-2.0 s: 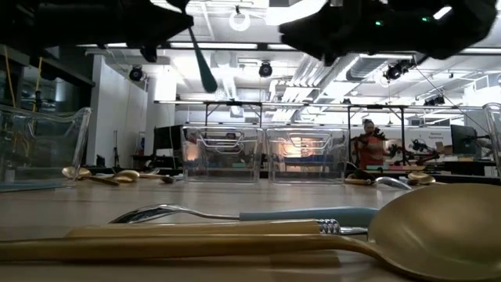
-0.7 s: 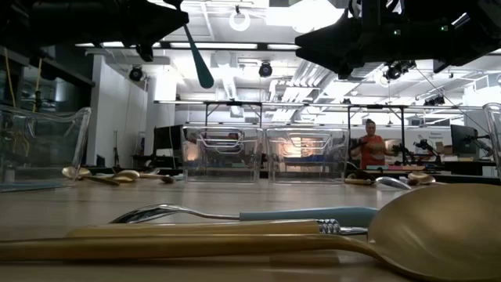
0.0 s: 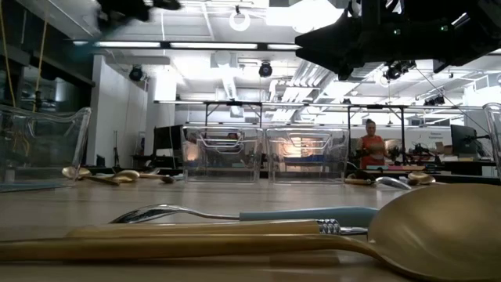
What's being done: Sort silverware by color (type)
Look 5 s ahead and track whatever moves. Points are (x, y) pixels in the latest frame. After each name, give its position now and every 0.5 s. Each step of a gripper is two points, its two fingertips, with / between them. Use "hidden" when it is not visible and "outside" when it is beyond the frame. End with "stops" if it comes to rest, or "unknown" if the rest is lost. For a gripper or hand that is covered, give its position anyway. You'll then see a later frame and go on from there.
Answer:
teal spoon: (103, 34) (19, 16) hidden hidden hidden hidden (11, 174) (14, 177) stops
robot's left gripper: (147, 20)/(147, 20) (22, 51)/(22, 51) outside outside outside outside outside outside outside outside (188, 7)/outside

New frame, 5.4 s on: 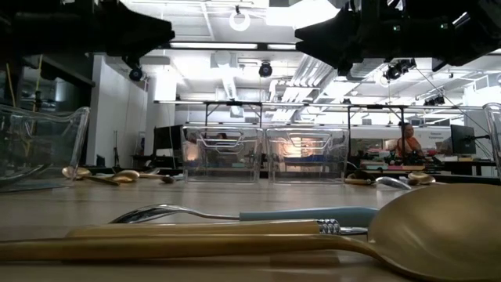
robot's left gripper: (175, 33)/(172, 27) (182, 30)/(179, 23) stops
robot's right gripper: (295, 35)/(295, 45) (295, 34)/(295, 43) (295, 35)/(295, 45) (295, 48)/(303, 56) (343, 88)/(355, 86) (374, 148)/(387, 147) (375, 166)/(390, 167) (374, 171)/(390, 174) (373, 180)/(389, 183) (380, 183)/(388, 184) (383, 182)/(383, 182)

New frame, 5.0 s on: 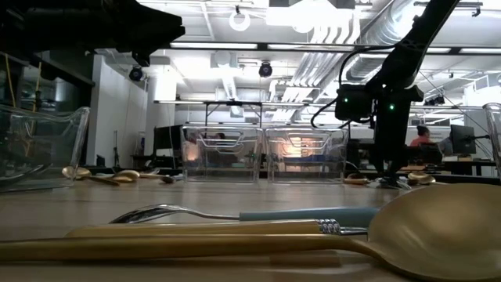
dark metal spoon: (384, 181) (379, 141) (370, 103) (339, 76) (309, 49) (301, 37) (302, 34) (300, 36) (263, 45) (254, 48) (254, 48)
robot's left gripper: (185, 29)/(183, 22) (185, 29)/(183, 22) (186, 31)/(183, 23) (186, 33)/(184, 25) (188, 20)/(185, 11) (207, 23)/(207, 16) (210, 20)/(210, 13) (211, 13)/(211, 5) (228, 14)/(228, 6) (237, 15)/(237, 7) (246, 10)/(245, 0)
robot's right gripper: (383, 182)/(383, 182) (379, 164)/(379, 164) (356, 94)/(356, 94) (328, 67)/(328, 67) (296, 32)/(296, 32) (289, 15)/(289, 15) (290, 8)/(290, 8) (286, 12)/(286, 12) (247, 26)/(247, 26) (242, 25)/(242, 25) (242, 25)/(242, 26)

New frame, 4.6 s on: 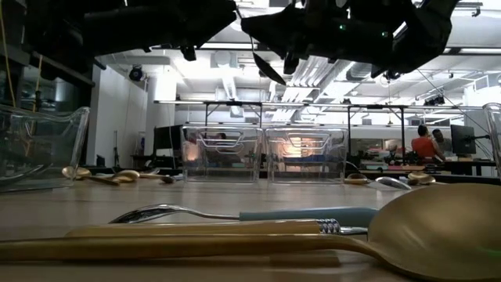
dark metal spoon: (254, 48) (254, 48) (254, 49) (253, 53) (230, 51) (202, 48) (182, 50) (169, 53) hidden hidden hidden
robot's left gripper: (237, 15)/(237, 6) (250, 15)/(250, 6) (251, 12)/(251, 8) (251, 12)/(251, 11) (221, 15)/(221, 15) (187, 11)/(186, 10) (188, 14)/(188, 13) outside (45, 14)/(45, 13) outside outside
robot's right gripper: (242, 25)/(242, 25) (242, 26)/(242, 26) (242, 28)/(242, 28) (243, 29)/(242, 32) (291, 25)/(292, 36) (314, 17)/(313, 29) (314, 17)/(313, 28) (313, 22)/(312, 33) (313, 20)/(312, 32) (315, 11)/(314, 24) (315, 14)/(314, 26)

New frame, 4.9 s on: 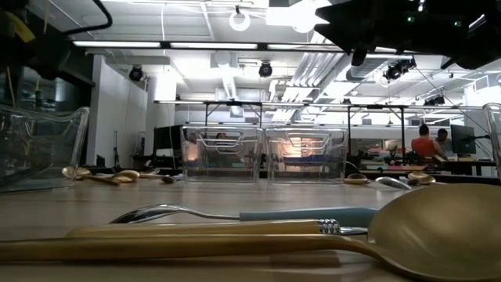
dark metal spoon: hidden (9, 161) (13, 166) (16, 171) (19, 175) stops
robot's left gripper: outside outside outside outside outside outside (192, 9)/outside (185, 26)/(183, 18) (185, 26)/(183, 18) (185, 31)/(185, 24) (165, 93)/(172, 91)
robot's right gripper: (315, 14)/(314, 26) (315, 14)/(314, 26) (314, 15)/(314, 27) (314, 16)/(313, 28) (314, 17)/(313, 29) (313, 19)/(313, 31) (312, 23)/(312, 34) (311, 28)/(312, 37) (311, 31)/(312, 38) stops

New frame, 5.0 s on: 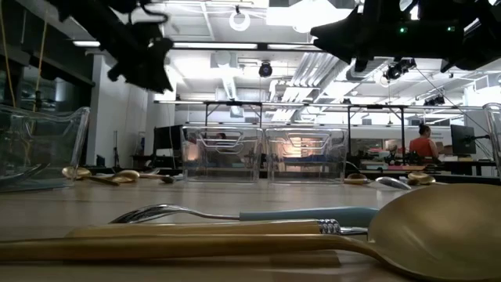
dark metal spoon: (135, 175) (135, 175) (135, 175) (135, 175) (135, 175) (137, 165) (141, 154) (151, 127) (176, 62) (183, 43) (195, 38)
robot's left gripper: (165, 93)/(172, 91) (145, 140)/(154, 140) (139, 167)/(148, 168) (139, 167)/(149, 168) (140, 174)/(148, 174) (143, 175)/(145, 175) (144, 174)/(144, 174) (160, 126)/(160, 126) (189, 52)/(189, 52) (188, 33)/(188, 33) (202, 25)/(202, 25)

